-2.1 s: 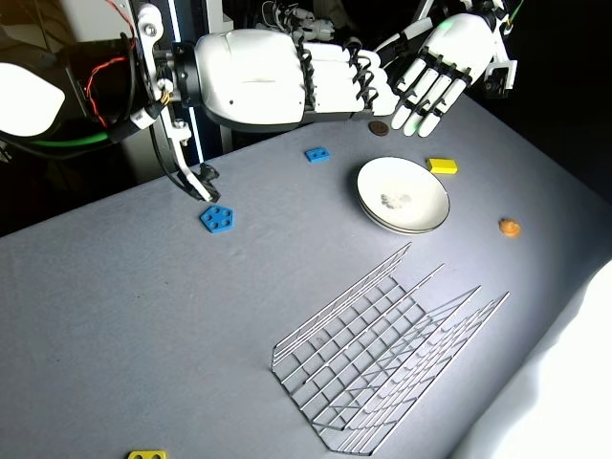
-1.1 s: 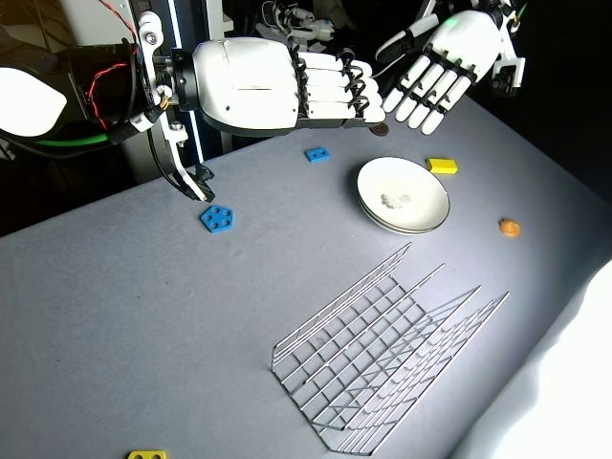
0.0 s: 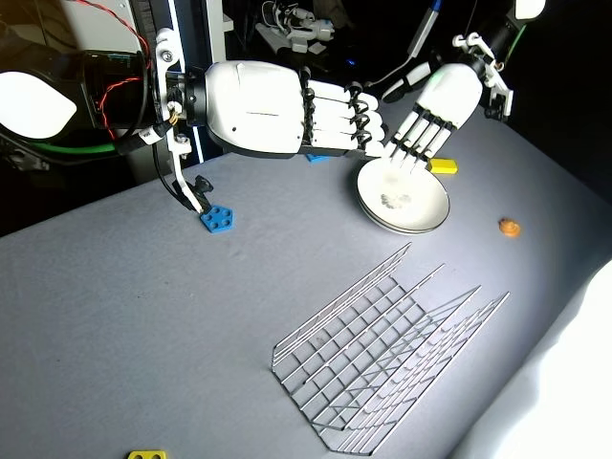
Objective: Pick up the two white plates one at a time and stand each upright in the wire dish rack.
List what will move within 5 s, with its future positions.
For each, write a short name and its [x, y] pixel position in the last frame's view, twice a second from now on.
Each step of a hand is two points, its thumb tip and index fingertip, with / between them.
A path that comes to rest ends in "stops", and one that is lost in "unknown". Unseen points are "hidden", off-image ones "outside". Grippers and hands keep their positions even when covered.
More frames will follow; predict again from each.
white plate with dark rim: [403, 194] [403, 194] [403, 194] [402, 195] [395, 198] [386, 202] stops
left robot hand: [304, 122]/[380, 112] [301, 133]/[377, 118] [299, 144]/[373, 125] [295, 156]/[371, 132] [291, 170]/[374, 141] [294, 185]/[382, 151] [311, 203]/[391, 173] [329, 212]/[400, 182] [345, 217]/[402, 187] [355, 219]/[398, 189] [363, 210]/[393, 186]
right robot hand: [384, 99]/[382, 160] [390, 108]/[391, 167] [395, 116]/[399, 175] [397, 124]/[403, 182] [385, 131]/[391, 188] [374, 140]/[375, 196] stops

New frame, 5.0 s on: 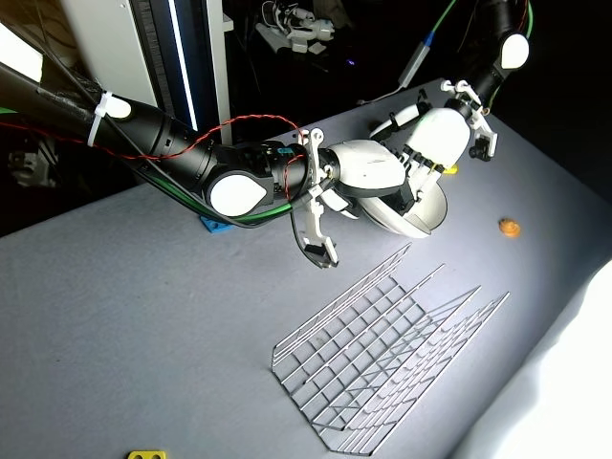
white plate with dark rim: [389, 198] [387, 194] [385, 189] [383, 185] [383, 176] [386, 175] [397, 206] [407, 240] [414, 263] [418, 280] [400, 322]
left robot hand: [363, 210]/[393, 186] [365, 196]/[394, 178] [367, 182]/[394, 171] [368, 167]/[395, 164] [371, 156]/[400, 153] [375, 152]/[407, 150] [386, 180]/[424, 177] [397, 214]/[438, 218] [402, 234]/[446, 249] [404, 249]/[458, 268] [403, 278]/[446, 311]
right robot hand: [372, 139]/[376, 194] [389, 125]/[405, 181] [406, 112]/[433, 169] [424, 99]/[462, 156] [429, 102]/[464, 164] [433, 106]/[464, 172] [430, 112]/[456, 183] [418, 127]/[447, 192] [411, 138]/[442, 197] stops

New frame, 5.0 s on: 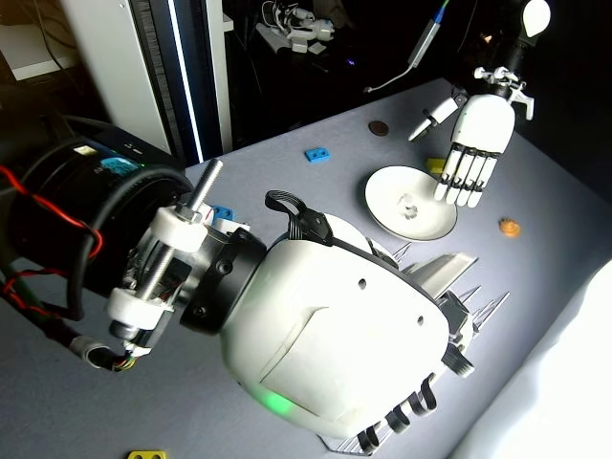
white plate with dark rim: [400, 322] [404, 313] [394, 322] [401, 342] [394, 353] [384, 359] [384, 359] stops
white plate with dark rim: [411, 204] [411, 204] [411, 204] [411, 204] [411, 204] [411, 204] [412, 203] [412, 203] [428, 200] hidden [427, 200]
left robot hand: [403, 278]/[446, 311] [406, 269]/[450, 300] [399, 285]/[434, 309] [400, 302]/[436, 333] [396, 316]/[430, 345] [399, 317]/[422, 340] [402, 308]/[436, 342] [417, 290]/[469, 348] [435, 247]/[553, 342] [445, 158]/[555, 153] [391, 194]/[488, 158]

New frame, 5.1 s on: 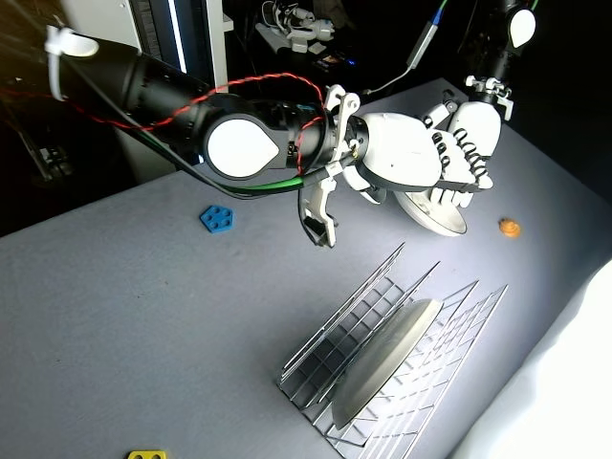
white plate with dark rim: [427, 200] [427, 200] [427, 199] [426, 198] [424, 198] [422, 198] [419, 198] [403, 193] [382, 187] [373, 173] [388, 167]
left robot hand: [381, 202]/[474, 159] [391, 209]/[461, 173] [398, 209]/[453, 178] [402, 206]/[442, 181] [403, 200]/[432, 181] [402, 197]/[429, 180] [400, 193]/[426, 179] [386, 183]/[412, 173] [368, 172]/[396, 165] [366, 153]/[395, 149] [382, 142]/[416, 139]
right robot hand: [404, 144]/[433, 202] [403, 144]/[433, 202] [403, 144]/[433, 202] [402, 144]/[433, 201] [403, 144]/[435, 200] [411, 139]/[444, 198] [418, 135]/[453, 196] [424, 133]/[461, 196] [428, 131]/[468, 195] stops

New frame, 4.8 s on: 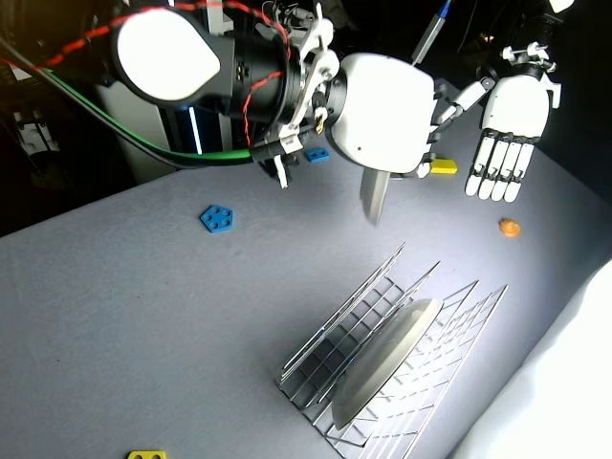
white plate with dark rim: [386, 363] [386, 363] [386, 363] [386, 363] [386, 363] [386, 365] [383, 374] [383, 386] [387, 386] stops
white plate with dark rim: [380, 165] [401, 169] [410, 205] [413, 230] [410, 253] [406, 267] [401, 280] [394, 285] stops
left robot hand: [372, 143]/[404, 140] [397, 139]/[434, 139] [406, 172]/[449, 176] [408, 198]/[453, 205] [408, 223]/[450, 230] [403, 240]/[444, 248] [398, 252]/[434, 266] [390, 258]/[428, 271] [387, 257]/[426, 271] [386, 252]/[433, 270] [395, 231]/[469, 268]
right robot hand: [430, 132]/[470, 195] [434, 133]/[473, 195] [434, 133]/[473, 195] [434, 134]/[473, 195] [434, 134]/[474, 195] [434, 134]/[473, 196] [433, 134]/[473, 196] [435, 135]/[474, 197] [432, 134]/[470, 197] [428, 133]/[464, 196] [420, 129]/[454, 193]

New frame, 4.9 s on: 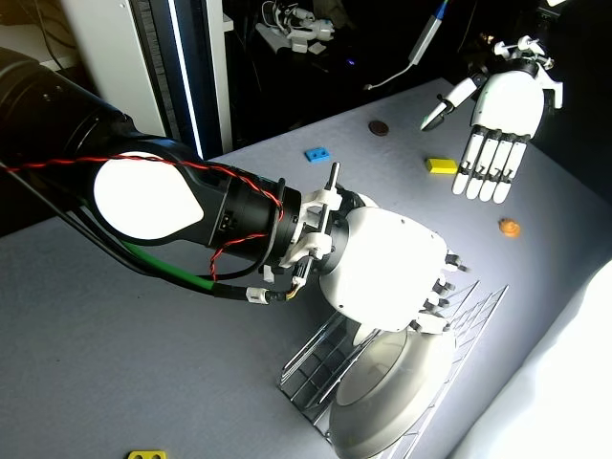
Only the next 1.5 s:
white plate with dark rim: [392, 391] [382, 380] [380, 377] [378, 375]
left robot hand: [392, 233]/[465, 270] [406, 220]/[486, 263] [424, 200]/[518, 224] [442, 180]/[551, 184]
right robot hand: [422, 129]/[456, 193] [414, 127]/[445, 191] [396, 119]/[422, 182] [377, 111]/[399, 174]

